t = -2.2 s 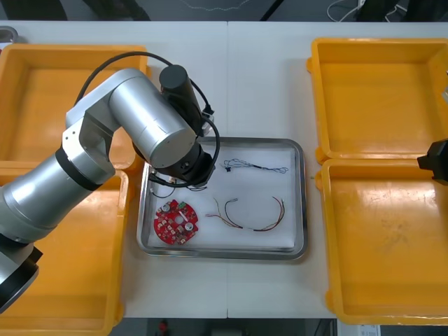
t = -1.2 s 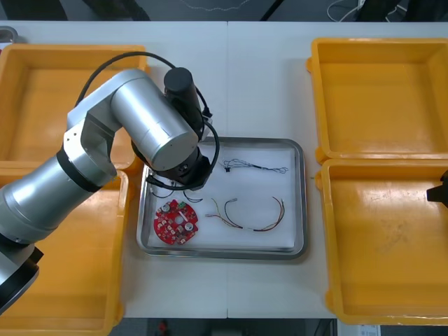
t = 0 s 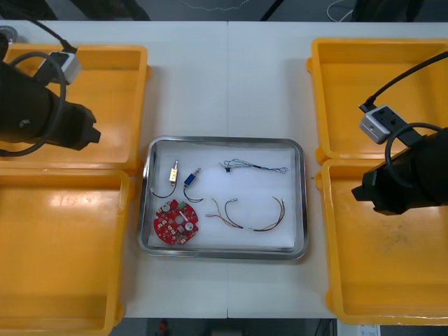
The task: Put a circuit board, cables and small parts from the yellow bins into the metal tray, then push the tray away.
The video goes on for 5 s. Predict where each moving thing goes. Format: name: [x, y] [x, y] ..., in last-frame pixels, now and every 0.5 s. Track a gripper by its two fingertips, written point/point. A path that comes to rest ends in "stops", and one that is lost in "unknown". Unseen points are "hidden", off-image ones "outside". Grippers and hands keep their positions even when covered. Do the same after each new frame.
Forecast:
metal tray: [223, 198] [223, 198] [223, 198] [223, 198] [223, 198] [223, 198] [223, 198] [223, 198] [222, 194] [220, 179] [217, 157]
blue solenoid with wires: [191, 182] [191, 182] [191, 182] [191, 182] [191, 182] [191, 182] [191, 182] [191, 182] [191, 178] [189, 164] [187, 144]
brass solenoid with wires: [171, 178] [171, 178] [171, 178] [171, 178] [171, 178] [171, 178] [171, 178] [171, 178] [171, 175] [169, 162] [167, 142]
round red circuit board: [176, 223] [176, 223] [176, 223] [176, 223] [176, 223] [176, 223] [176, 223] [176, 223] [176, 218] [174, 203] [172, 181]
thin dark bundled cable: [253, 167] [253, 167] [253, 167] [253, 167] [253, 167] [253, 167] [253, 167] [253, 167] [253, 163] [250, 149] [246, 129]
multicolored wire harness: [246, 216] [246, 216] [246, 216] [246, 216] hidden [246, 216] [246, 216] [246, 216] [246, 212] [243, 196] [240, 173]
robot's left gripper: [97, 139]/[72, 135] [41, 167]/[14, 166] [22, 201]/outside [25, 204]/outside stops
robot's right gripper: [355, 194]/[376, 181] [320, 213]/[337, 192] [278, 243]/[287, 215] [228, 250]/[234, 223] [218, 260]/[222, 234] [220, 265]/[222, 239] [221, 265]/[222, 241] [221, 264]/[222, 240] [221, 253]/[221, 245] [218, 236]/[218, 229] [216, 211]/[216, 205]

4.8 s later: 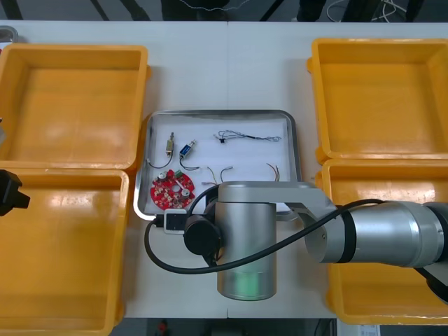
metal tray: [218, 165] [217, 141] [219, 121] [221, 103] [221, 86] [222, 76] [223, 71] stops
blue solenoid with wires: [187, 152] [187, 129] [189, 110] [191, 93] [192, 78] [193, 68] [193, 64] stops
brass solenoid with wires: [167, 150] [167, 126] [169, 107] [172, 90] [173, 76] [174, 66] [175, 62] stops
round red circuit board: [172, 190] [172, 164] [173, 143] [177, 125] [179, 110] [181, 99] [182, 94] stops
thin dark bundled cable: [247, 136] [245, 115] [246, 97] [247, 79] [246, 64] [247, 54] [247, 50] stops
multicolored wire harness: [241, 182] [239, 158] [239, 138] [241, 119] [241, 102] [241, 91] [242, 87] stops
robot's right gripper: [217, 220]/[217, 214] [214, 192]/[214, 186] [215, 170]/[216, 165] [217, 150]/[217, 145] [219, 132]/[219, 128] [220, 119]/[220, 114] [222, 122]/[223, 102] [223, 126]/[228, 104] [254, 143]/[265, 121] [284, 137]/[301, 118] [346, 160]/[369, 151]

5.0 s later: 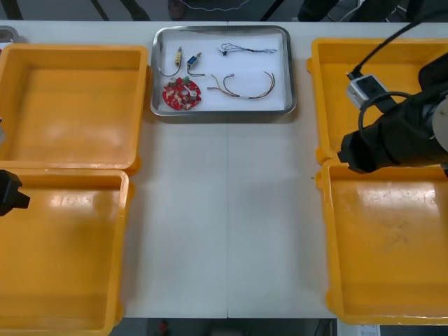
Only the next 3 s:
robot's right gripper: [342, 158]/[365, 149] [397, 165]/[423, 163] [419, 186]/[446, 185] [415, 186]/[442, 186] stops

